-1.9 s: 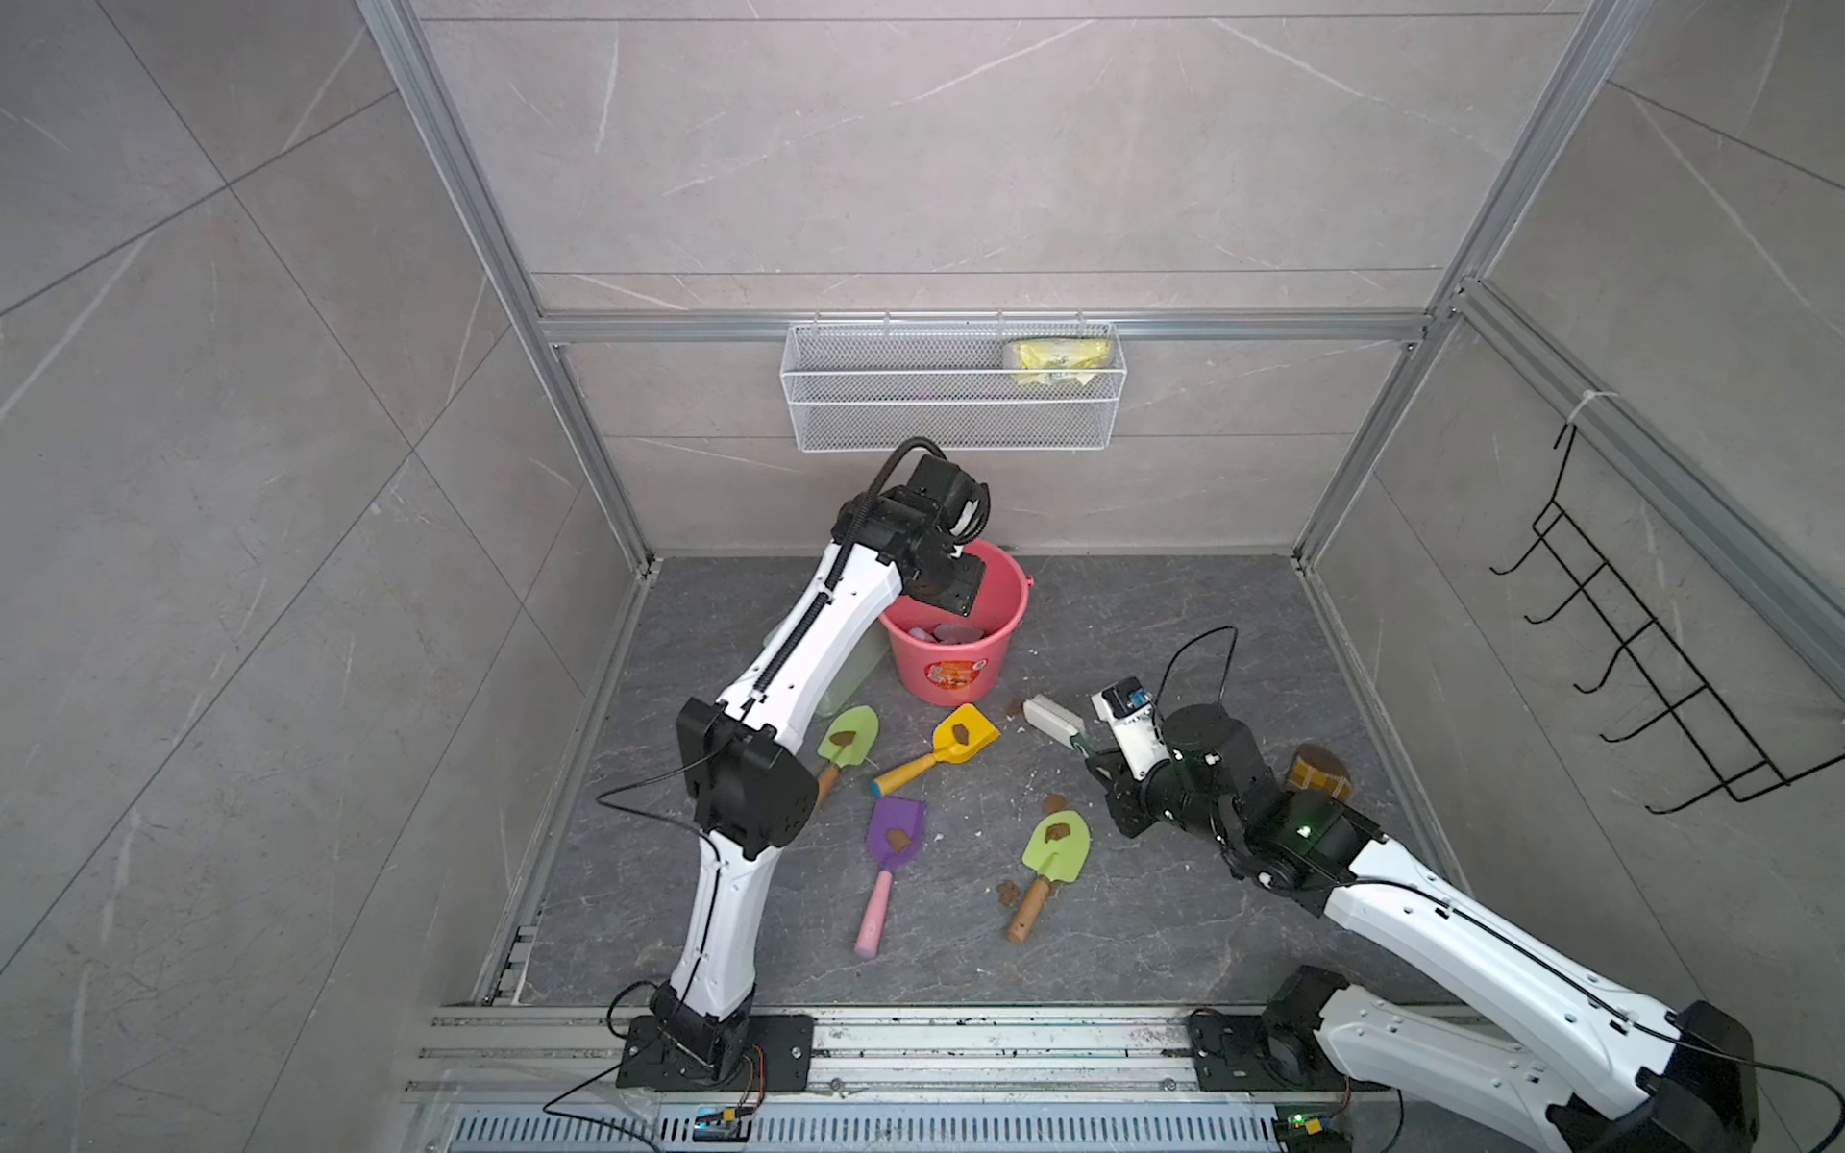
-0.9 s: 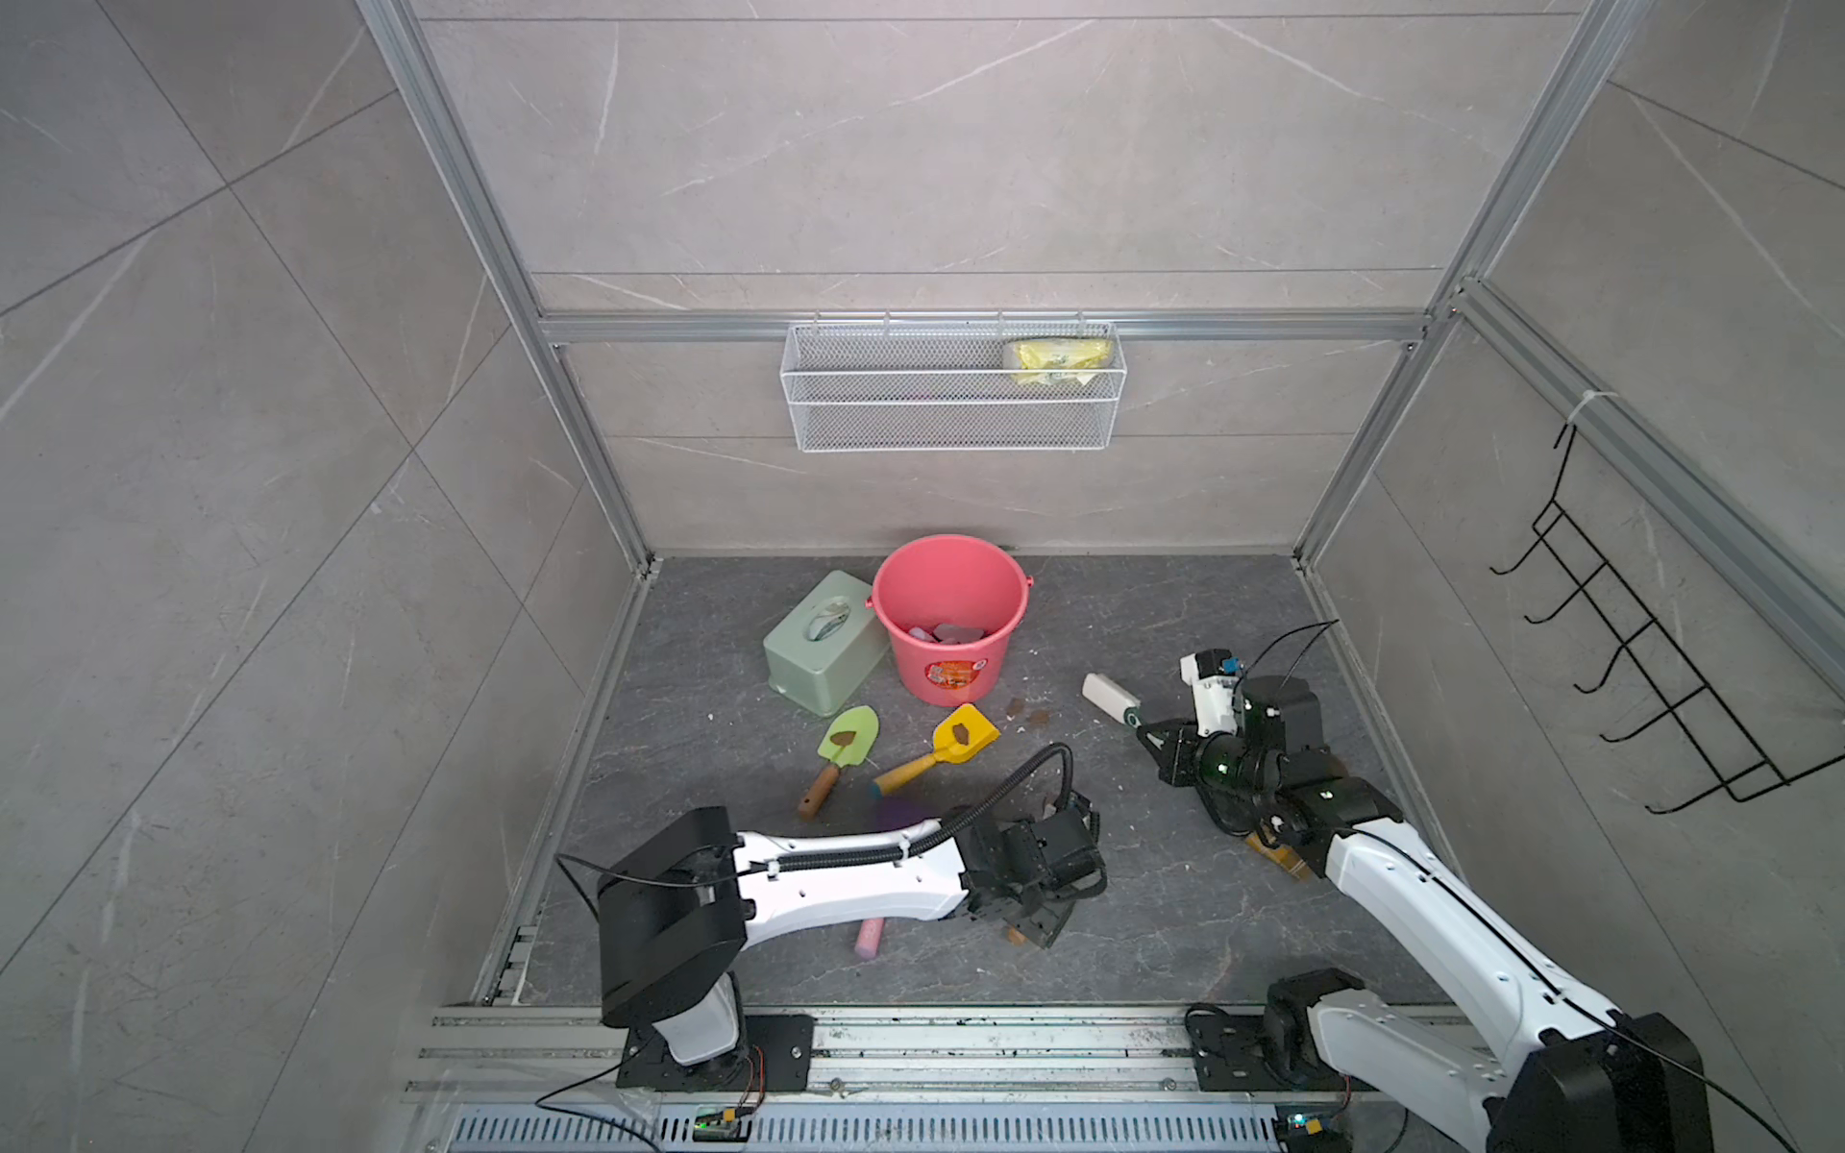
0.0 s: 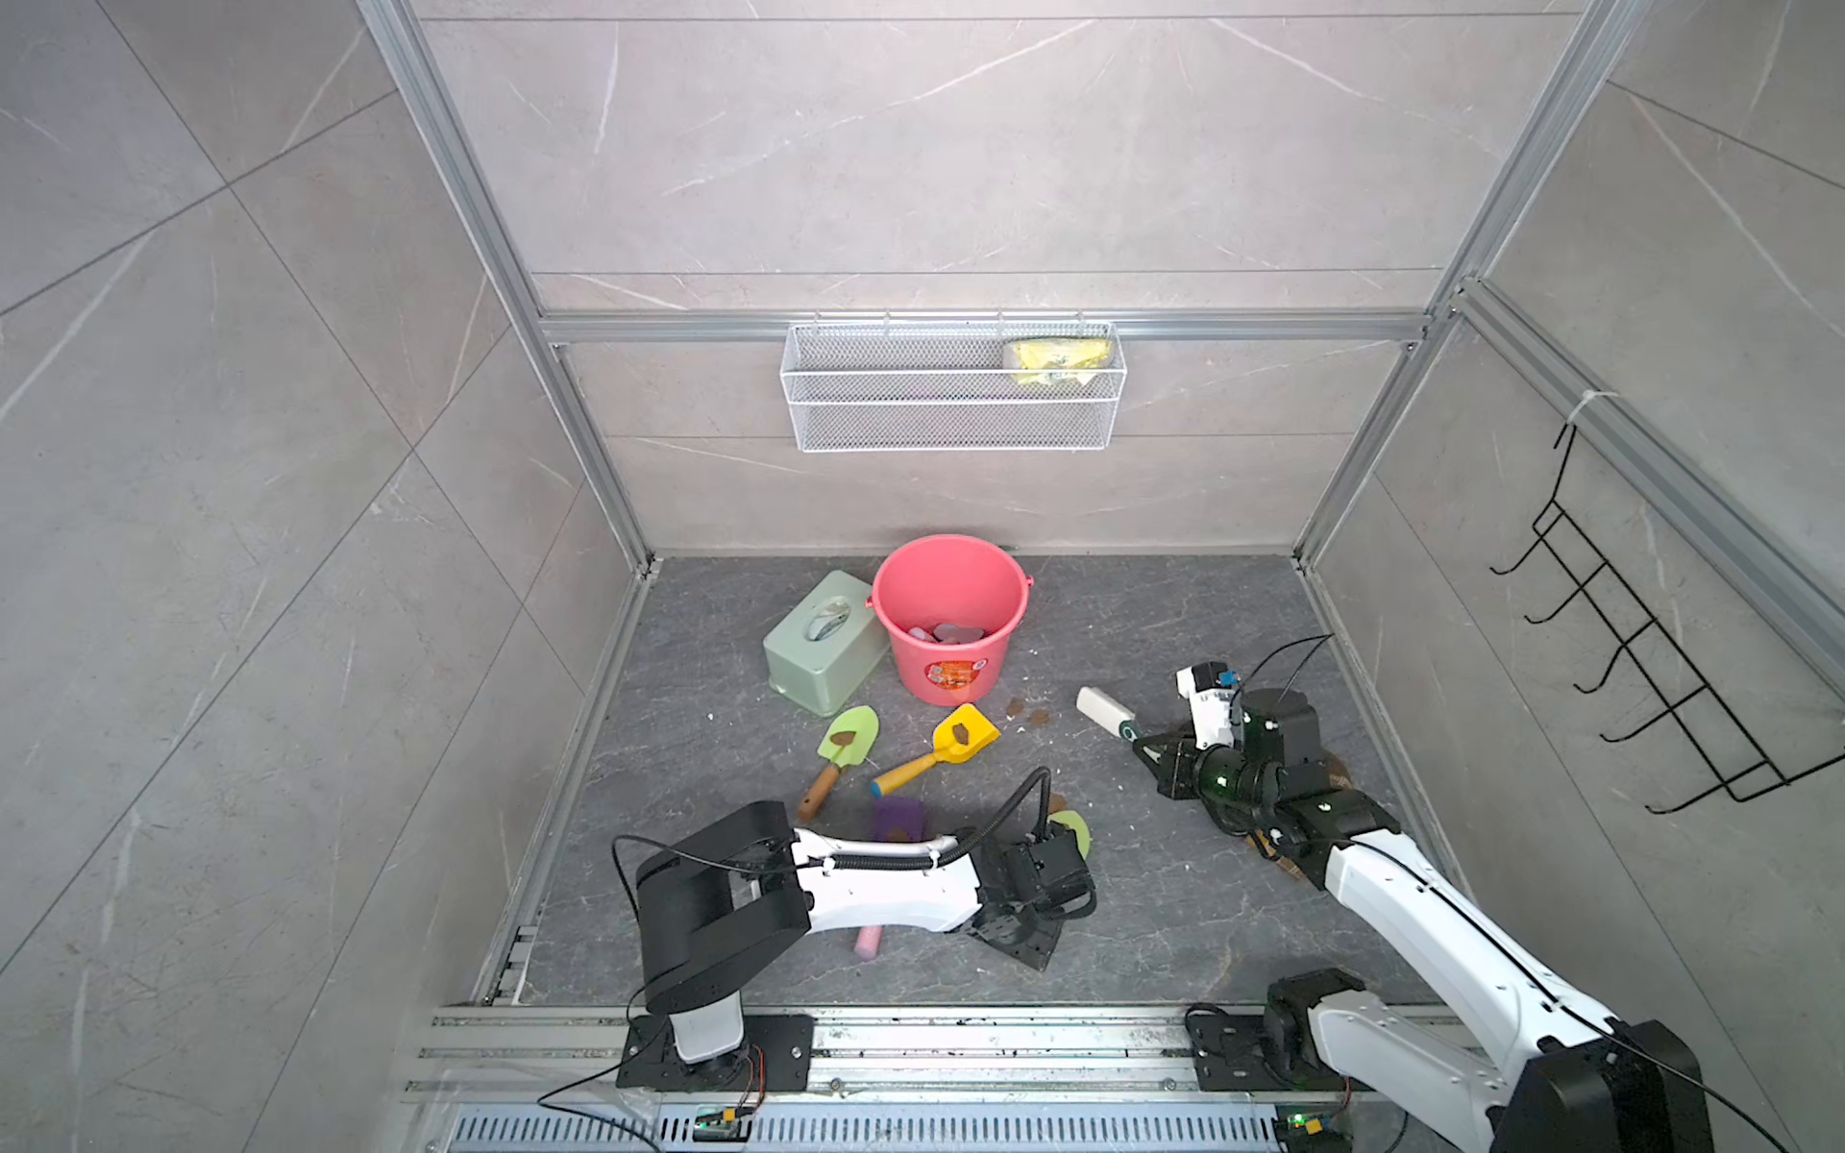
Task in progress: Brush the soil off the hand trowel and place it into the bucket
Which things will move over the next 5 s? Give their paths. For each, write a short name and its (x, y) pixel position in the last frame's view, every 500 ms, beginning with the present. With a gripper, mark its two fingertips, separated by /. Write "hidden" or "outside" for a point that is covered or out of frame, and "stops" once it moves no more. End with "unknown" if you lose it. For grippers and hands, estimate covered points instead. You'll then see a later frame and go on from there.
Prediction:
green trowel with wooden handle: (1049, 868) (1052, 865) (988, 773) (975, 766) (989, 772) stops
white brush with green handle: (1130, 732) (1130, 732) (1148, 725) (1108, 749) (1061, 785) (1078, 763) (1090, 761) (1080, 763) (1110, 749) (1064, 784) (1072, 761)
robot's left gripper: (1006, 925)/(1044, 943) (1019, 916)/(1036, 924) (971, 833)/(988, 838) (927, 815)/(943, 824) stops
robot's right gripper: (1136, 745)/(1142, 745) (1138, 745)/(1143, 745) (1157, 736)/(1163, 736) (1123, 755)/(1126, 756) (1075, 797)/(1076, 799) (1094, 769)/(1096, 772) (1105, 771)/(1106, 773) (1096, 769)/(1097, 772) (1124, 760)/(1125, 763) (1078, 793)/(1079, 796) (1089, 771)/(1089, 775)

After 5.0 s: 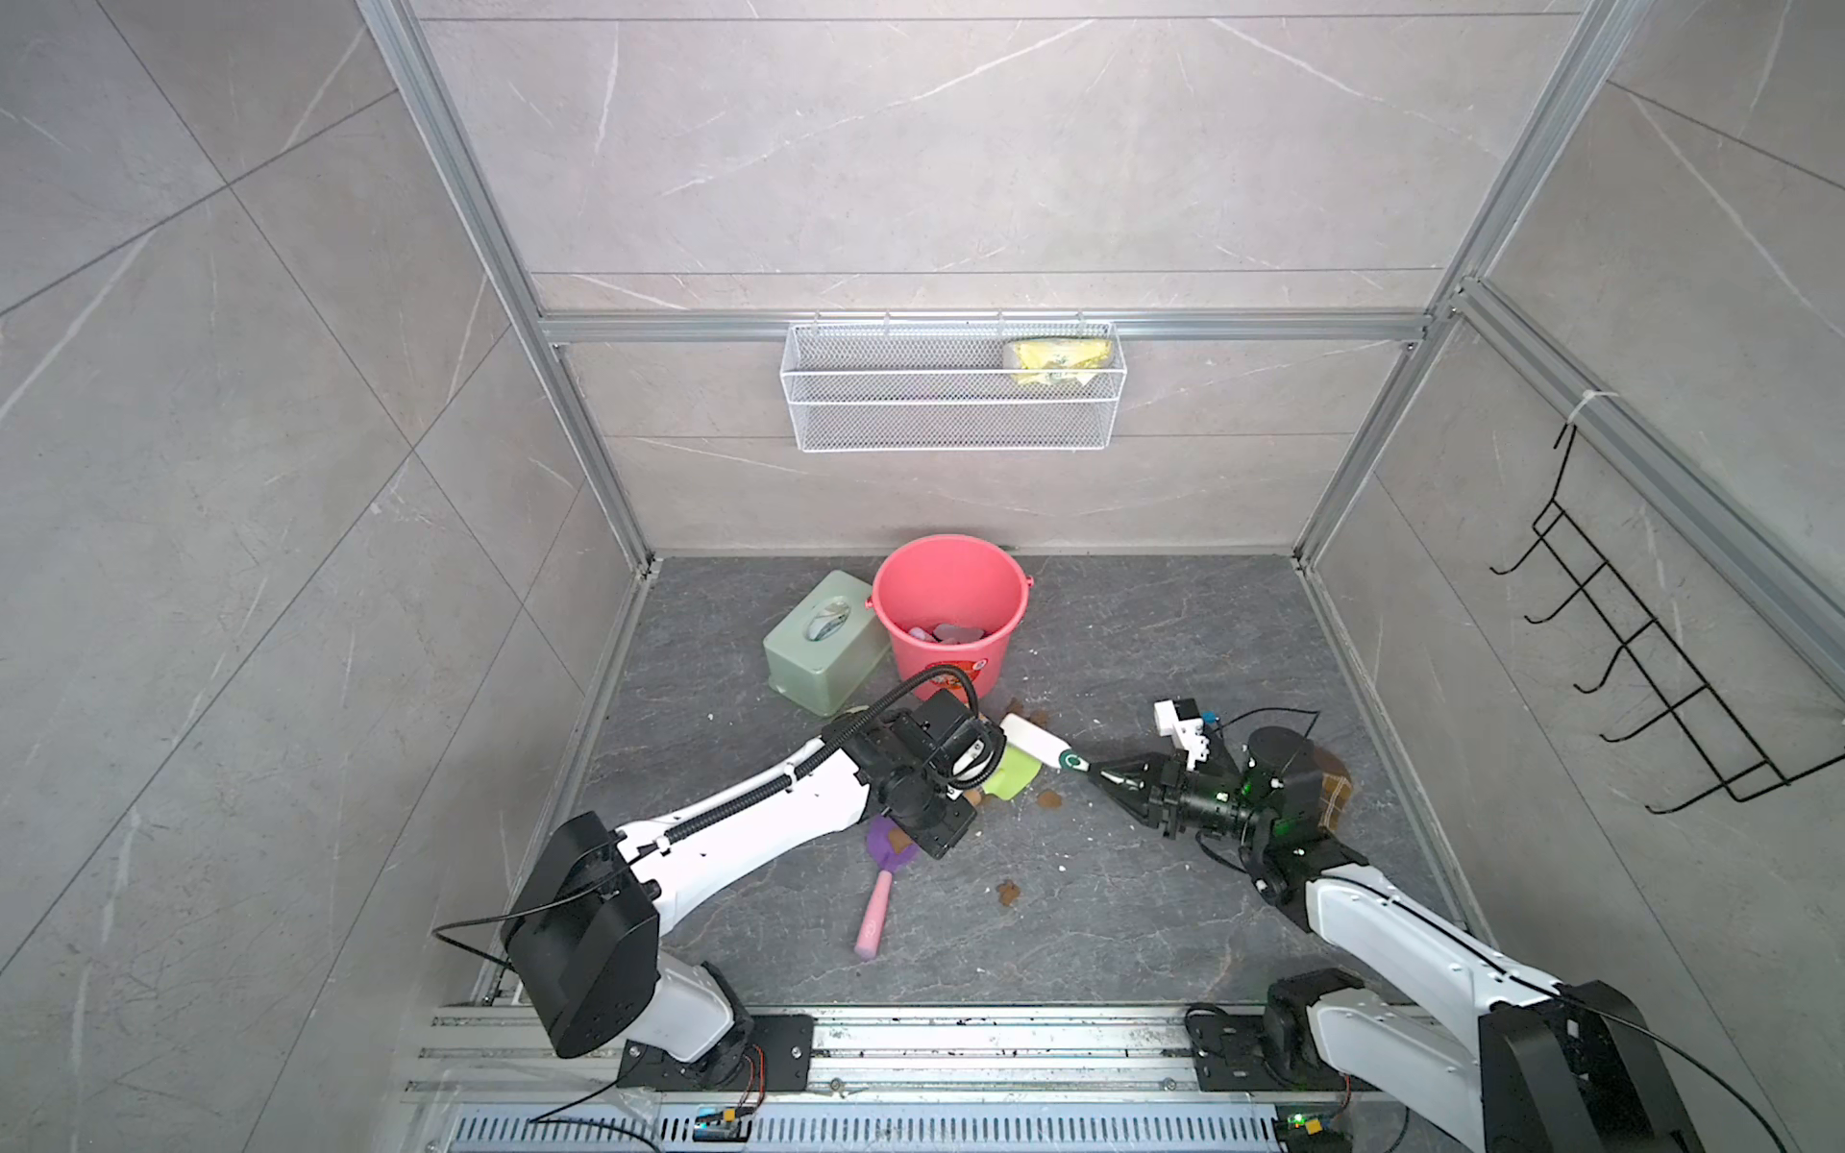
green trowel with wooden handle: (992, 778) (987, 774) (981, 767) (983, 767) (954, 741) (940, 778) (944, 784) stops
white brush with green handle: (1072, 761) (1065, 761) (1092, 735) (1098, 735) (1087, 764) (1009, 839) (1027, 810) (1039, 794) (1046, 787) (1025, 817) (1050, 784)
robot's left gripper: (940, 819)/(953, 831) (938, 819)/(952, 831) (930, 806)/(944, 816) (932, 809)/(946, 819) (920, 793)/(935, 796) (907, 825)/(923, 827) stops
robot's right gripper: (1089, 771)/(1089, 775) (1087, 767)/(1087, 771) (1073, 774)/(1074, 777) (1110, 744)/(1111, 748) (1104, 780)/(1109, 778) (1026, 861)/(1030, 853) (1022, 832)/(1025, 824) (1031, 837)/(1034, 829) (1060, 813)/(1064, 806) (1035, 837)/(1038, 828) (1068, 803)/(1073, 796)

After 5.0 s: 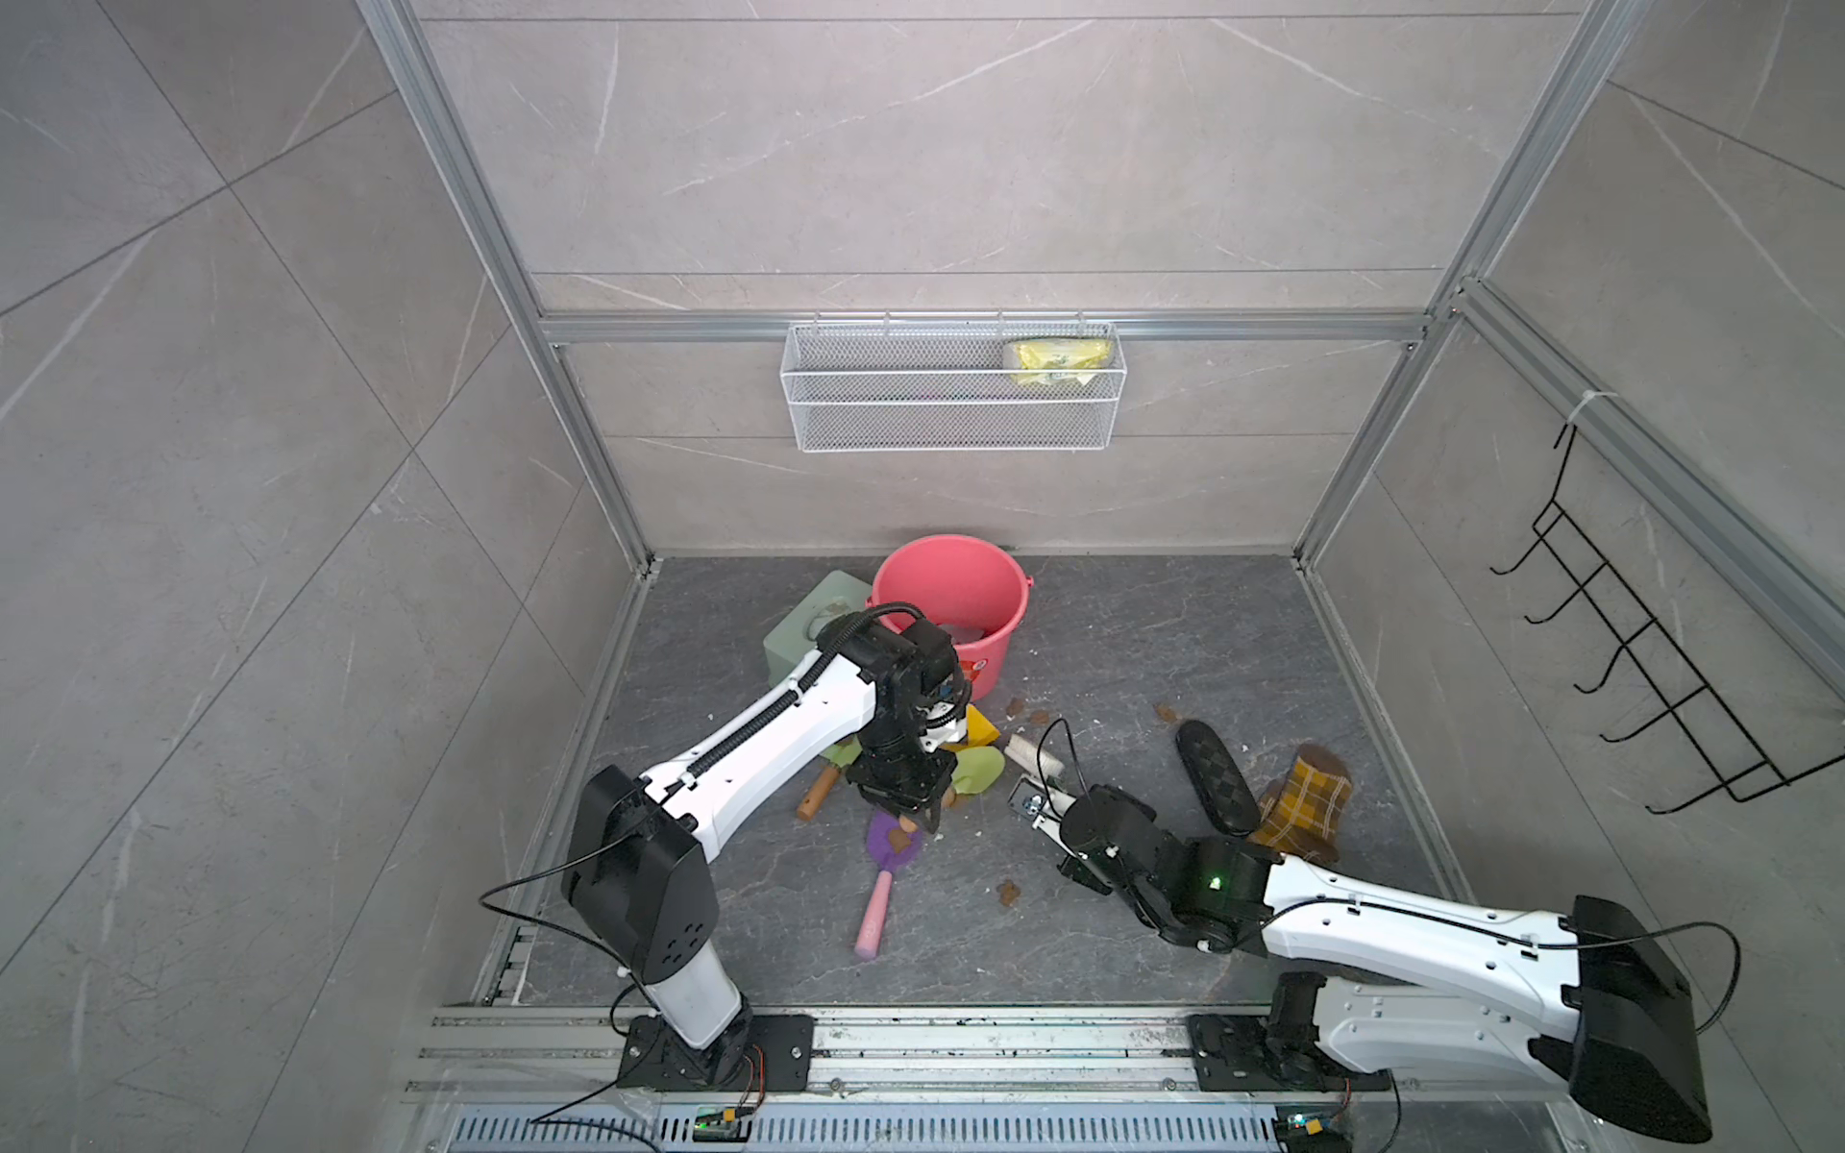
green trowel with wooden handle: (954, 787) (954, 758) (956, 760) (958, 761) (963, 764) (971, 768) (974, 767) (974, 769) (978, 770) stops
white brush with green handle: (1052, 781) (1012, 824) (1027, 809) (1027, 818) (1021, 819) (1025, 816) (1034, 815) stops
robot's left gripper: (915, 822)/(931, 828) (921, 802)/(937, 805) (923, 806)/(940, 809) (925, 803)/(941, 806) (927, 809)/(944, 813) (937, 812)/(953, 817) (938, 811)/(954, 814) (936, 811)/(952, 815) (943, 814)/(959, 818) stops
robot's right gripper: (1067, 806)/(1072, 798) (1032, 851)/(1035, 842) (1036, 834)/(1041, 826) (1046, 858)/(1050, 849) (1042, 846)/(1046, 837) (1041, 840)/(1045, 831) (1062, 850)/(1066, 841) (1057, 840)/(1061, 832) (1053, 833)/(1057, 825) (1066, 849)/(1070, 841) (1055, 832)/(1059, 824)

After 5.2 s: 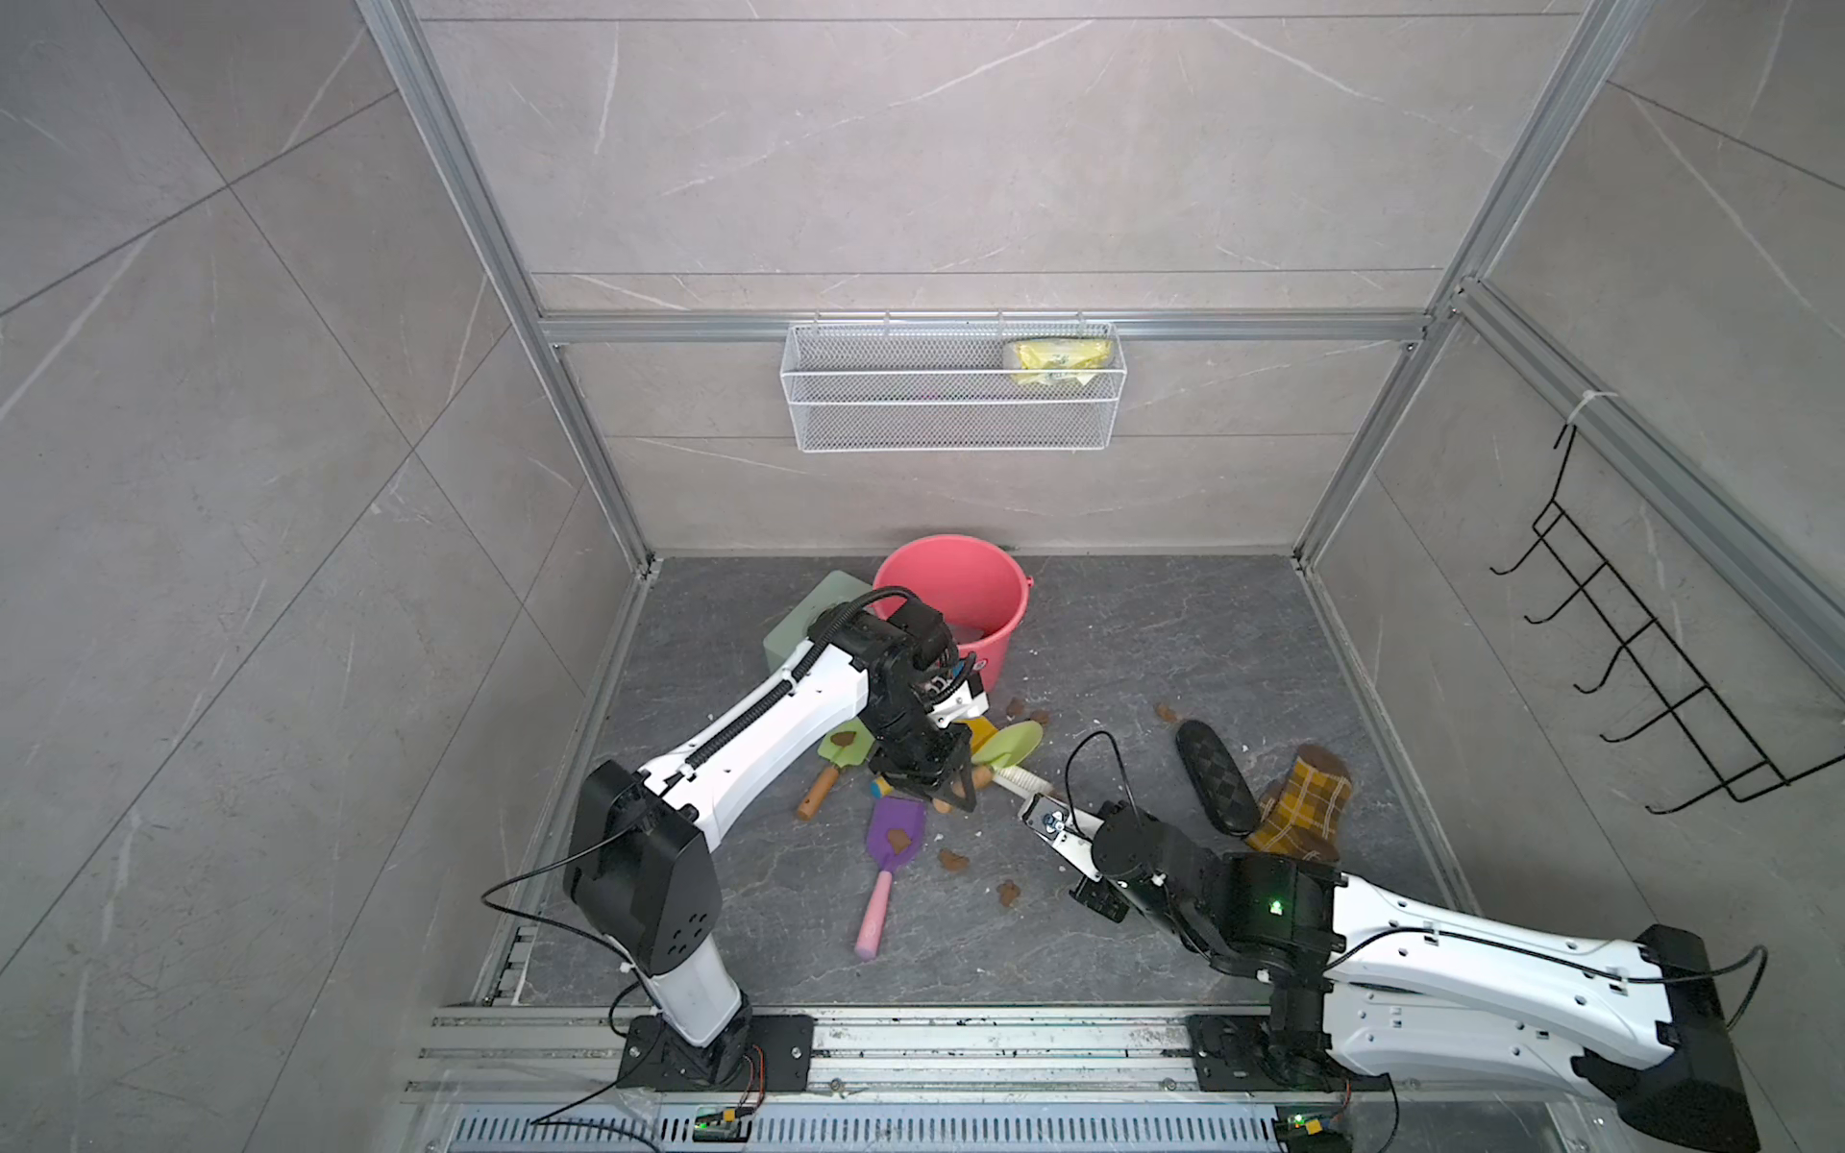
green trowel with wooden handle: (989, 761) (983, 762) (987, 770) (994, 768) (1001, 760) (989, 757) (978, 764) (968, 761) (967, 748) (959, 709) (935, 590)
white brush with green handle: (1049, 804) (1040, 813) (1052, 801) (1040, 811) (1067, 794) (1060, 793) (1069, 771) (1038, 803) (1070, 768) (1094, 738) (1089, 730)
robot's left gripper: (955, 806)/(971, 808) (949, 807)/(964, 810) (950, 811)/(966, 814) (961, 812)/(977, 813) (969, 808)/(984, 808) (956, 803)/(972, 803) (943, 808)/(959, 810) (928, 808)/(945, 814) (929, 814)/(946, 821) (919, 749)/(935, 754) (914, 634)/(932, 639)
robot's right gripper: (1062, 828)/(1066, 820) (1058, 842)/(1062, 834) (1068, 824)/(1072, 816) (1045, 834)/(1049, 825) (1083, 803)/(1089, 796) (1060, 825)/(1064, 818) (1087, 787)/(1093, 780) (1047, 836)/(1051, 828) (1084, 792)/(1090, 786) (1108, 768)/(1115, 763) (1102, 763)/(1108, 758)

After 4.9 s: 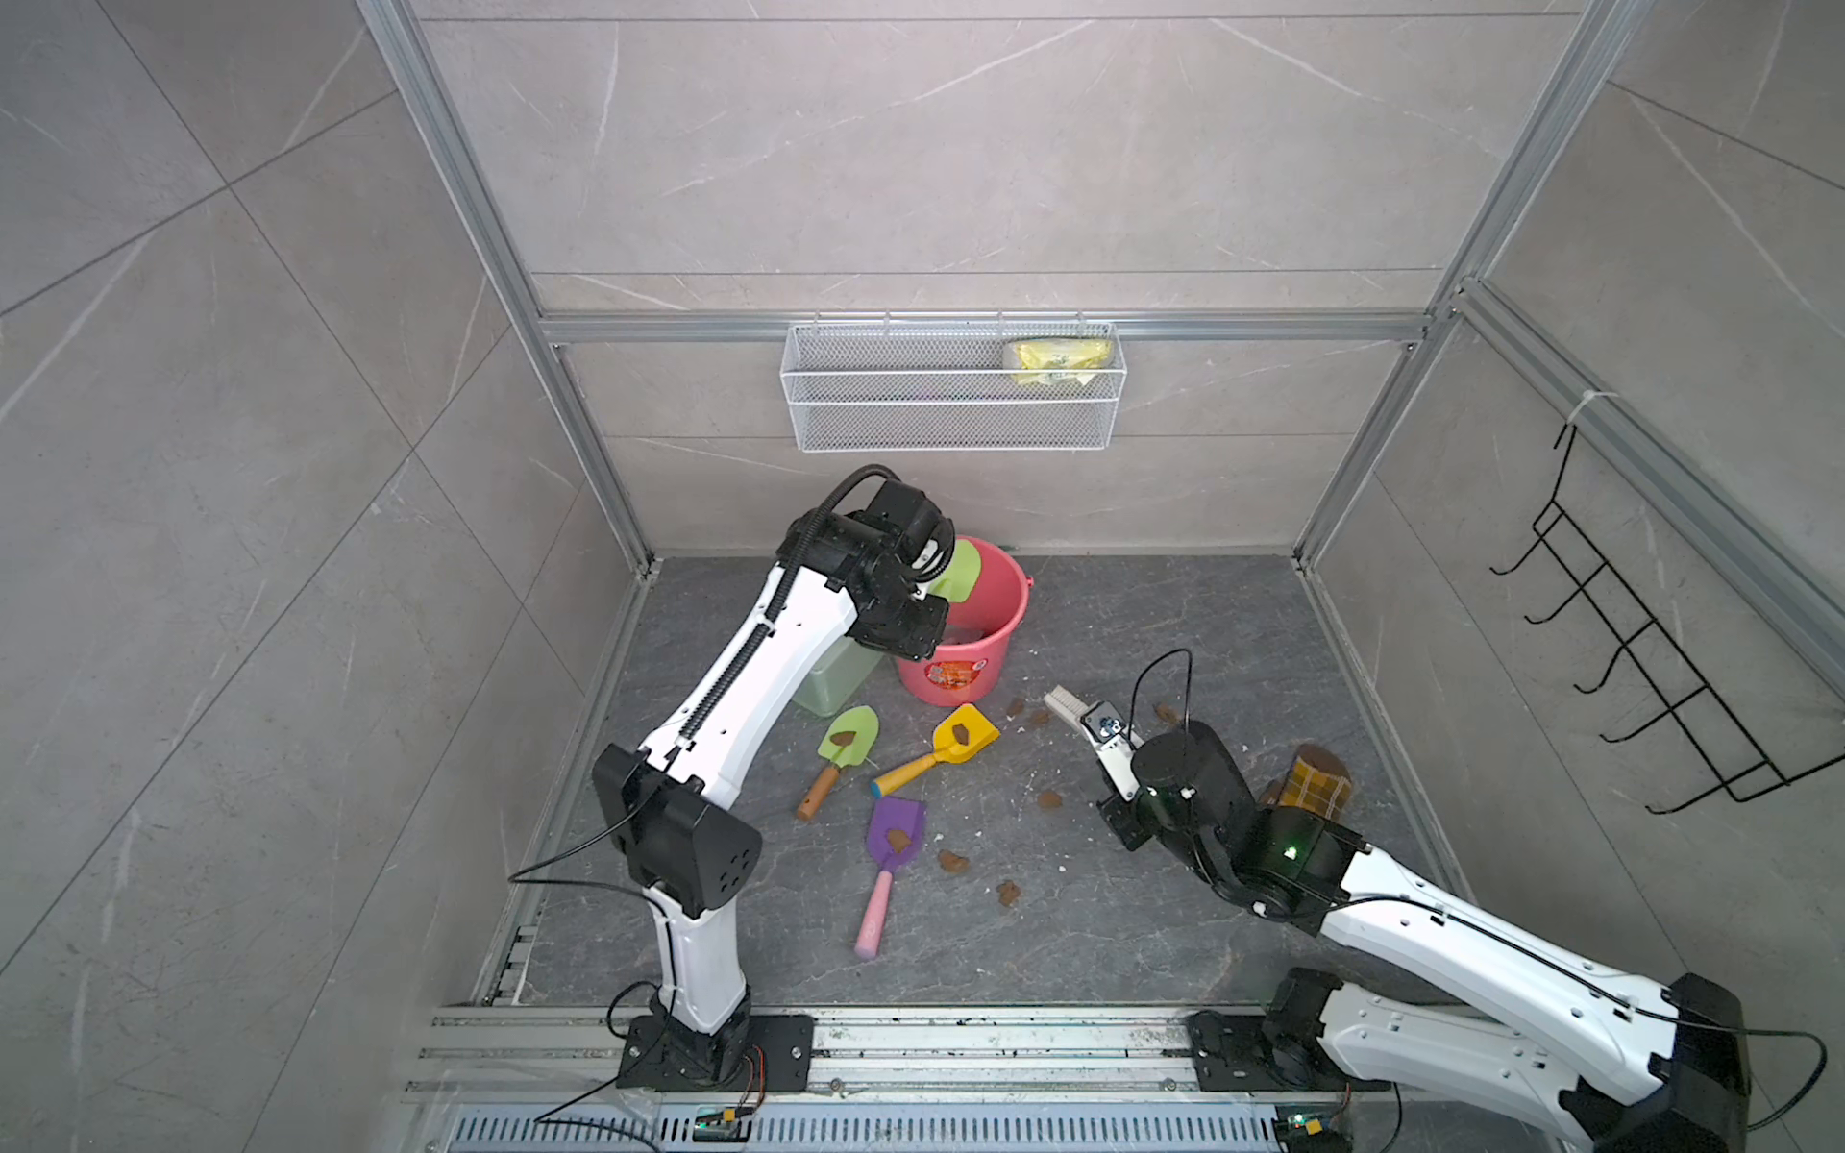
green trowel with wooden handle: (931, 591) (949, 588) (951, 605) (954, 623) stops
white brush with green handle: (1090, 729) (1087, 732) (1084, 736) (1081, 741) (1116, 735) (1070, 761) stops
robot's left gripper: (909, 644)/(926, 648) (924, 625)/(941, 631) (920, 625)/(940, 632) (922, 621)/(947, 629) (910, 693)/(941, 700) (851, 767)/(902, 777) (884, 769)/(930, 786) (910, 775)/(930, 783) (917, 780)/(932, 786) (942, 800)/(957, 803) (959, 795)/(973, 796)
robot's right gripper: (1103, 762)/(1109, 757) (1100, 766)/(1107, 761) (1099, 767)/(1106, 761) (1094, 772)/(1100, 766) (1122, 754)/(1128, 752) (1080, 775)/(1085, 774) (1080, 779)/(1085, 777) (1079, 779)/(1084, 778) (1079, 780)/(1084, 779) (1105, 759)/(1109, 758) (1069, 777)/(1071, 778)

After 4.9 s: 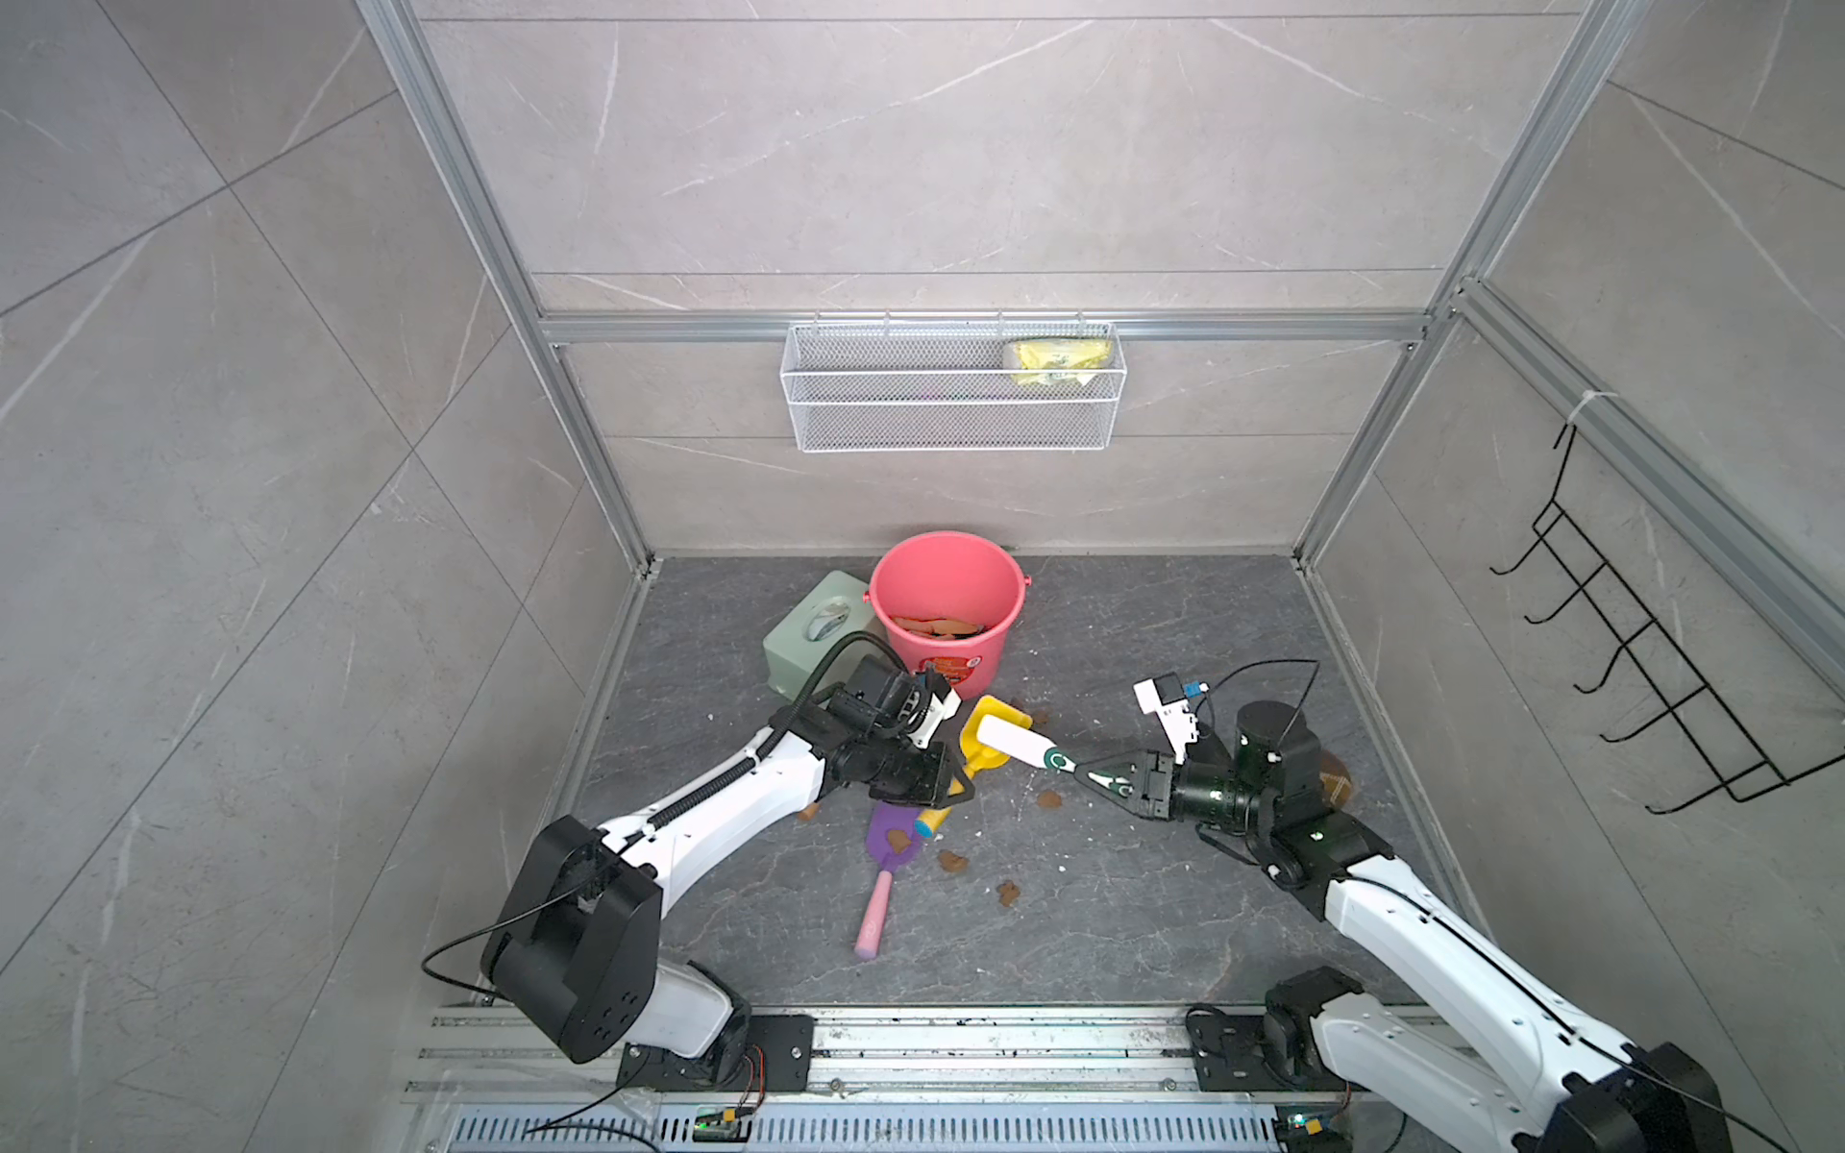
yellow toy shovel: (977, 755) (983, 767) (989, 761) (990, 760) (994, 759) (998, 757) (1000, 755) (1000, 753) (994, 754) (981, 742) (966, 715)
white brush with green handle: (1058, 761) (1070, 755) (1075, 758) (1069, 765) (1065, 768) (1061, 770) (1058, 770) (1060, 761) (1071, 757) (1105, 737) (1075, 773)
robot's left gripper: (957, 793)/(971, 794) (965, 800)/(979, 800) (972, 793)/(986, 793) (970, 793)/(983, 793) (973, 795)/(986, 796) (973, 792)/(986, 793) (972, 788)/(985, 789) (971, 784)/(985, 785) (968, 783)/(982, 784) (946, 777)/(960, 776) (938, 736)/(952, 733)
robot's right gripper: (1076, 772)/(1078, 773) (1085, 765)/(1087, 766) (1092, 771)/(1094, 771) (1101, 756)/(1103, 758) (1071, 773)/(1073, 774) (1105, 742)/(1107, 744) (1071, 782)/(1072, 784) (1102, 743)/(1104, 745) (1088, 764)/(1090, 765) (1126, 745)/(1130, 745) (1077, 806)/(1083, 801)

